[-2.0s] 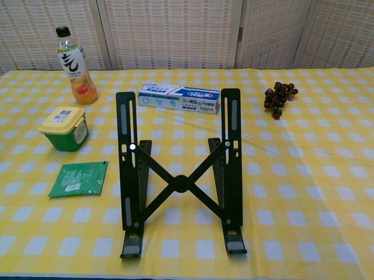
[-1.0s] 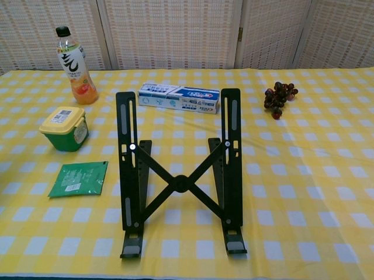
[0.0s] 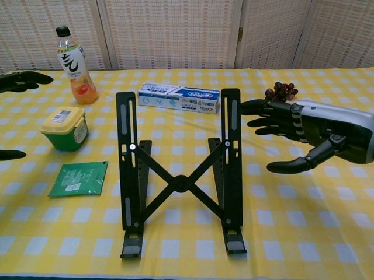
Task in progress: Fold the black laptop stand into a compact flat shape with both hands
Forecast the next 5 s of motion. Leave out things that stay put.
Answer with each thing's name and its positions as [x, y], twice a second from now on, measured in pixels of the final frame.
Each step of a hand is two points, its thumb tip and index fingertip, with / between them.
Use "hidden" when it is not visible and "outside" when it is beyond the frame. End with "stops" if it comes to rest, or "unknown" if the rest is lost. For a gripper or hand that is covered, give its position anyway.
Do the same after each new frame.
black laptop stand: [181, 175] [181, 175] [176, 173] [174, 179] [175, 188] [175, 194] [174, 199] [175, 202] [175, 202] [176, 201] [173, 195]
left robot hand: [26, 155]/[53, 80] [57, 176]/[90, 108] [59, 183]/[92, 114] [59, 204]/[97, 127] [71, 211]/[111, 136] [64, 202]/[100, 130] [62, 203]/[99, 131] [69, 208]/[107, 134] [95, 231]/[137, 152] [113, 235]/[154, 158] [112, 220]/[148, 150]
right robot hand: [267, 167]/[237, 109] [237, 143]/[217, 95] [214, 110]/[187, 80] [238, 137]/[183, 83] [267, 182]/[196, 113] [254, 195]/[193, 133] [251, 202]/[199, 151] [256, 205]/[203, 152] [264, 193]/[202, 123] [265, 192]/[200, 113] [264, 213]/[195, 130]

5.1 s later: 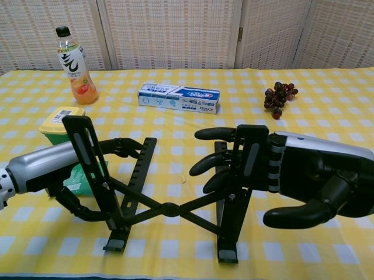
left robot hand: [110, 216]/[145, 148] [115, 202]/[148, 138] [112, 215]/[140, 164] [115, 216]/[139, 171] [117, 212]/[139, 176] [116, 215]/[139, 180] [116, 219]/[140, 185] [114, 215]/[137, 188] [105, 215]/[135, 178] [98, 214]/[127, 176] [98, 214]/[127, 176]
right robot hand: [264, 219]/[195, 135] [262, 221]/[195, 136] [260, 197]/[197, 117] [260, 197]/[198, 118] [262, 201]/[200, 122] [263, 204]/[201, 125] [265, 206]/[203, 128] [264, 208]/[205, 128] [257, 232]/[205, 149] [251, 240]/[201, 166] [256, 229]/[207, 169]

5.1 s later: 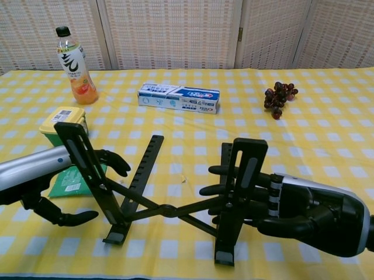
black laptop stand: [171, 195] [171, 195] [172, 187] [175, 181] [178, 193] stops
left robot hand: [98, 213]/[127, 176] [92, 197]/[123, 152] [79, 174]/[108, 123] [69, 155]/[97, 100] [87, 153]/[117, 102] [120, 150]/[154, 103] [133, 156]/[169, 110] [139, 157]/[174, 113] [142, 158]/[176, 112] [142, 158]/[175, 113] [145, 160]/[176, 115]
right robot hand: [257, 226]/[209, 170] [235, 227]/[197, 143] [224, 182]/[207, 108] [233, 128]/[235, 65] [284, 97]/[289, 32] [270, 150]/[254, 118] [250, 181]/[235, 158] [248, 196]/[234, 177] [245, 204]/[231, 185] [239, 209]/[224, 190] [225, 207]/[209, 188]

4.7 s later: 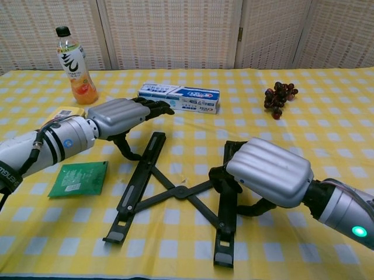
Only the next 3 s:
left robot hand: [141, 158]/[174, 113] [147, 162]/[178, 116] [156, 166]/[186, 116] [134, 147]/[161, 93] [119, 137]/[143, 81] [111, 135]/[133, 78] [108, 133]/[129, 76]
right robot hand: [236, 210]/[220, 191] [217, 205]/[202, 186] [205, 202]/[189, 184] [213, 216]/[159, 185] [209, 219]/[139, 189] [201, 219]/[132, 196] [194, 213]/[152, 197]

